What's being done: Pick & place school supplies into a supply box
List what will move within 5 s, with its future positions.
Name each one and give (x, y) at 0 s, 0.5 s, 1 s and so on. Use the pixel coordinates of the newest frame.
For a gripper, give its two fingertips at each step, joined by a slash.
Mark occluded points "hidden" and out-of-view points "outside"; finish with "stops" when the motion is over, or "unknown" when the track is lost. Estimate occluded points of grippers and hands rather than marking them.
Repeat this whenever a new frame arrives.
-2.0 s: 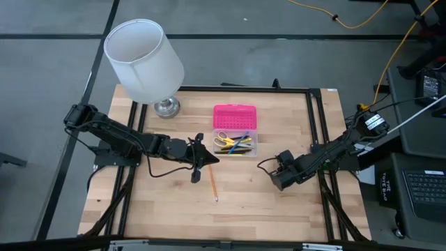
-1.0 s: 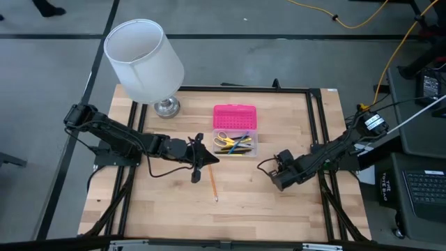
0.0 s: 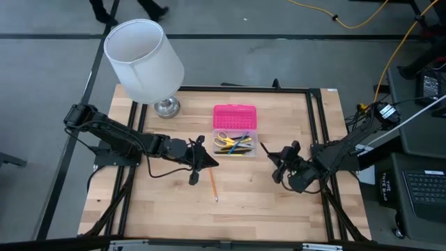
black pen: (269, 154) (270, 156) (271, 149) (260, 148) (250, 147) (242, 146) (234, 145) (232, 146) (233, 149) (235, 153) (235, 153)
robot's right gripper: (268, 156)/(269, 154) (268, 157)/(269, 155) (268, 148)/(268, 146) (260, 146)/(260, 143) (249, 146)/(249, 143) (243, 142)/(243, 140) (236, 145)/(236, 143) (236, 148)/(237, 146) (236, 149)/(236, 146) (236, 148)/(237, 142) (248, 146)/(248, 144)

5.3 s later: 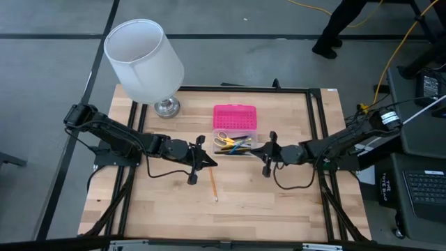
robot's left gripper: (217, 164)/(217, 165) (216, 159)/(215, 166) (219, 162)/(216, 170) (217, 172)/(213, 179) (216, 173)/(210, 180) (215, 174)/(209, 179) (214, 176)/(207, 180) (214, 177)/(209, 180) (213, 177)/(210, 179) stops

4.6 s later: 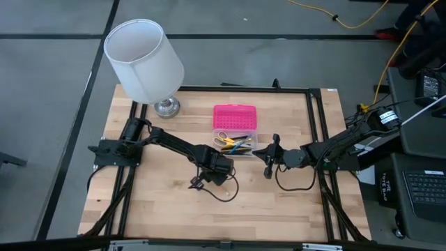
orange pencil: (216, 181) (218, 181) (218, 181) (217, 178) (215, 174) (219, 164) (228, 156) (233, 150) (235, 144) stops
robot's left gripper: (213, 178)/(212, 179) (213, 179)/(213, 179) (214, 179)/(214, 180) (214, 175)/(214, 176) (209, 172)/(209, 173) (214, 162)/(214, 163) (227, 156)/(227, 157) (234, 150)/(234, 151) (232, 137)/(232, 138) stops

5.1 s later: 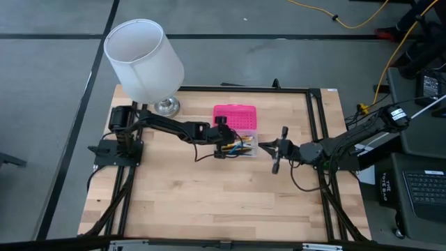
robot's left gripper: (231, 137)/(231, 138) (231, 138)/(231, 138) (231, 138)/(231, 140) (232, 135)/(232, 139) (217, 134)/(217, 134) (197, 145)/(197, 145) (184, 144)/(184, 144) (179, 140)/(179, 140) (177, 136)/(177, 136) stops
robot's right gripper: (258, 146)/(258, 144) (258, 145)/(259, 144) (258, 145)/(259, 144) (258, 145)/(259, 144) (258, 145)/(259, 144) (258, 145)/(259, 144) (258, 145)/(259, 144) (260, 143)/(260, 142) (283, 146)/(283, 145) (287, 141)/(287, 140) (283, 145)/(282, 145)

